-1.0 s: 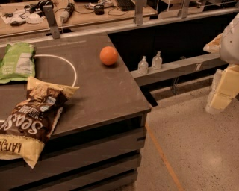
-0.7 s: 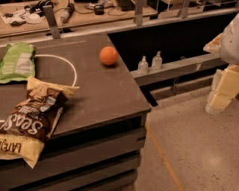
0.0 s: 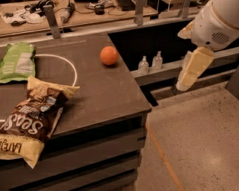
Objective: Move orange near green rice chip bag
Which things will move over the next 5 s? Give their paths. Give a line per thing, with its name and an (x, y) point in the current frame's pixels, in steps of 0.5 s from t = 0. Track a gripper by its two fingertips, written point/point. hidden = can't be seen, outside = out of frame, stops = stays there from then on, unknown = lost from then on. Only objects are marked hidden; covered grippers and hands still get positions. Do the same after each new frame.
orange: (109, 56) (109, 56) (109, 56) (109, 56) (109, 56) (109, 56) (110, 54) (109, 54) (109, 54) (106, 52) (97, 47)
robot gripper: (180, 88)/(179, 35) (154, 77)/(157, 30) (128, 65)/(134, 25) (119, 66)/(128, 28) (110, 67)/(121, 32) (105, 67)/(115, 39) (103, 62)/(109, 47) (103, 62)/(108, 47) (102, 62)/(107, 47) (99, 60)/(104, 45) (90, 53)/(96, 40)

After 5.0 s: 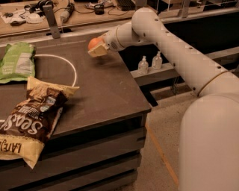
orange: (97, 47) (86, 47) (75, 48) (63, 51) (52, 56) (46, 58) (41, 61) (44, 60) (45, 59) (47, 58) (45, 57)
robot gripper: (90, 53)/(96, 40) (79, 54)/(85, 40) (68, 55)/(74, 41) (57, 58)/(63, 43) (47, 64)/(52, 48) (40, 66)/(45, 50) (36, 70)/(41, 53) (38, 77)/(45, 50) (39, 79)/(46, 48) (42, 76)/(51, 45) (46, 74)/(59, 45)

